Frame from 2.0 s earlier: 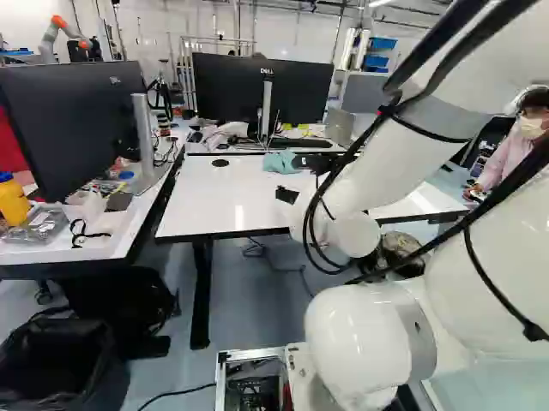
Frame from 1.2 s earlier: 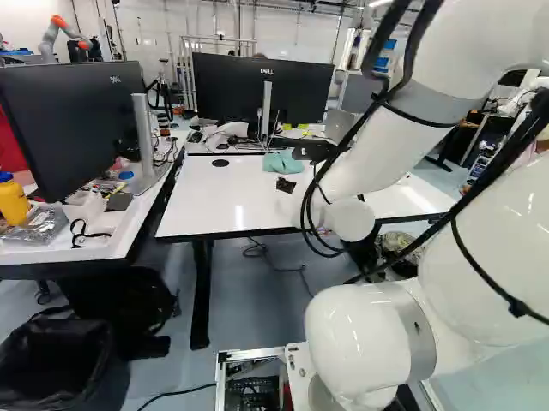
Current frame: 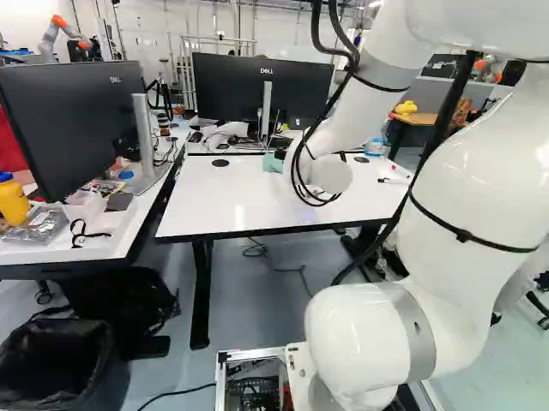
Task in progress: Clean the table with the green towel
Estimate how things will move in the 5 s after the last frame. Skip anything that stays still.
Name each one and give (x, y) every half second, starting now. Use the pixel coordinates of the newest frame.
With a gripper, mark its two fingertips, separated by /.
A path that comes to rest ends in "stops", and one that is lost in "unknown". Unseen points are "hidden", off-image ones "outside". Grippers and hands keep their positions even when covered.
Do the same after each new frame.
robot's right gripper: (281, 151)/(314, 152) (278, 147)/(310, 147) (277, 143)/(307, 144) (275, 144)/(303, 145) (273, 147)/(300, 148) (272, 151)/(298, 152) (272, 157)/(298, 158) (272, 163)/(298, 164) (279, 164)/(289, 164) (282, 162)/(287, 162) (283, 155)/(288, 155)

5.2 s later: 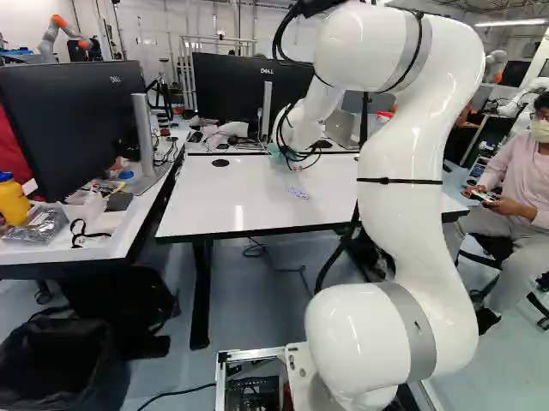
green towel: (283, 152) (284, 155) (284, 160) (285, 165) (286, 171) (286, 176) (286, 182) (286, 188) (286, 193) (288, 196) (291, 197)
robot's right gripper: (284, 153)/(288, 153) (285, 155)/(290, 156) (286, 160)/(291, 160) (287, 165)/(292, 165) (287, 171)/(293, 171) (288, 176)/(294, 176) (288, 181)/(294, 181) (288, 187)/(294, 187) (288, 194)/(294, 194) (288, 200)/(295, 200) (292, 202)/(298, 202)

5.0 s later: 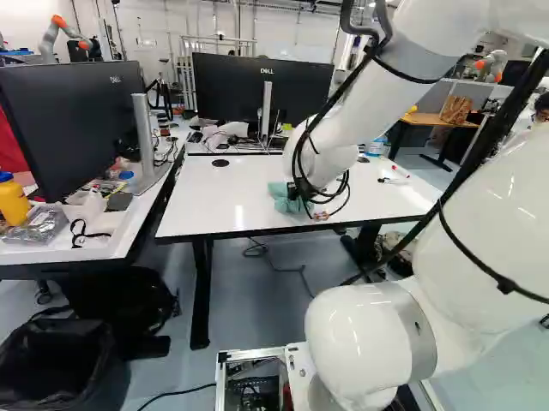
green towel: (291, 197) (302, 198) (311, 194) (312, 187) (306, 182) (299, 180) (294, 183) (292, 188) (294, 188) (296, 183) (293, 180)
robot's right gripper: (292, 202)/(298, 202) (305, 203)/(311, 203) (314, 198)/(320, 199) (313, 191)/(319, 192) (309, 184)/(315, 185) (300, 181)/(305, 181) (292, 185)/(298, 185) (291, 192)/(297, 192) (299, 194)/(305, 194) (299, 187)/(304, 187) (296, 181)/(301, 181)

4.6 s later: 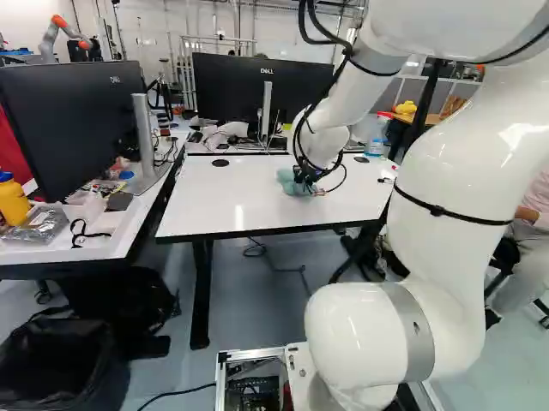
green towel: (297, 182) (292, 180) (287, 178) (287, 184) (292, 191) (295, 193) (285, 194) (273, 196) (261, 198) (262, 197) (271, 188)
robot's right gripper: (298, 186)/(304, 186) (295, 179)/(300, 180) (287, 181)/(292, 181) (288, 187)/(293, 187) (293, 194)/(299, 194) (296, 196)/(303, 197) (288, 193)/(295, 193) (275, 195)/(281, 195) (264, 197)/(271, 197) (264, 197)/(271, 197) (274, 188)/(280, 188)

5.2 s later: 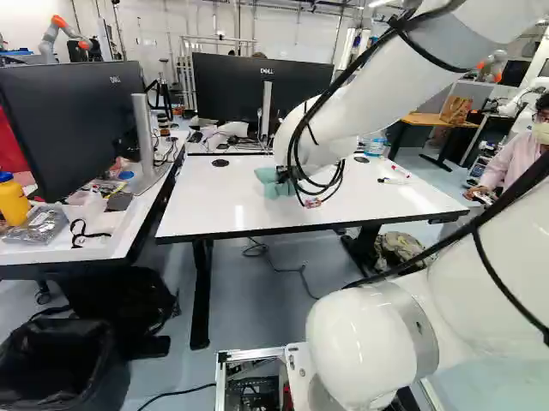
green towel: (277, 182) (288, 170) (295, 165) (296, 160) (295, 155) (293, 150) (291, 147) (291, 148) (293, 163) stops
robot's right gripper: (279, 183)/(286, 183) (290, 172)/(297, 172) (298, 167)/(304, 167) (298, 161)/(303, 162) (296, 156)/(302, 156) (295, 151)/(300, 152) (294, 147)/(299, 148) (291, 144)/(299, 145) (283, 142)/(308, 144) (281, 144)/(309, 146) (278, 148)/(307, 150)

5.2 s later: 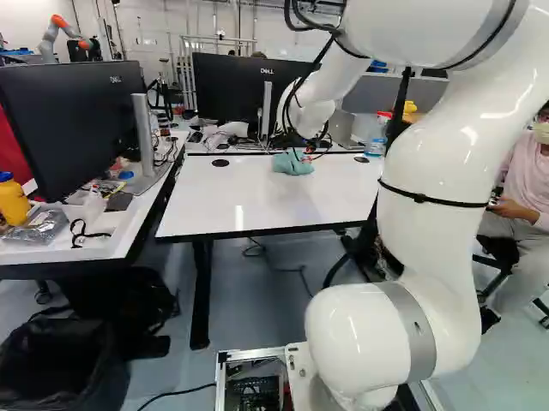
robot's right gripper: (276, 150)/(306, 151) (272, 154)/(303, 156) (267, 160)/(300, 161) (265, 163)/(298, 164) (265, 164)/(299, 164) (267, 167)/(301, 167) (271, 172)/(305, 171) (275, 178)/(310, 178) (279, 183)/(315, 183) (281, 187)/(318, 186) (282, 188)/(319, 187)

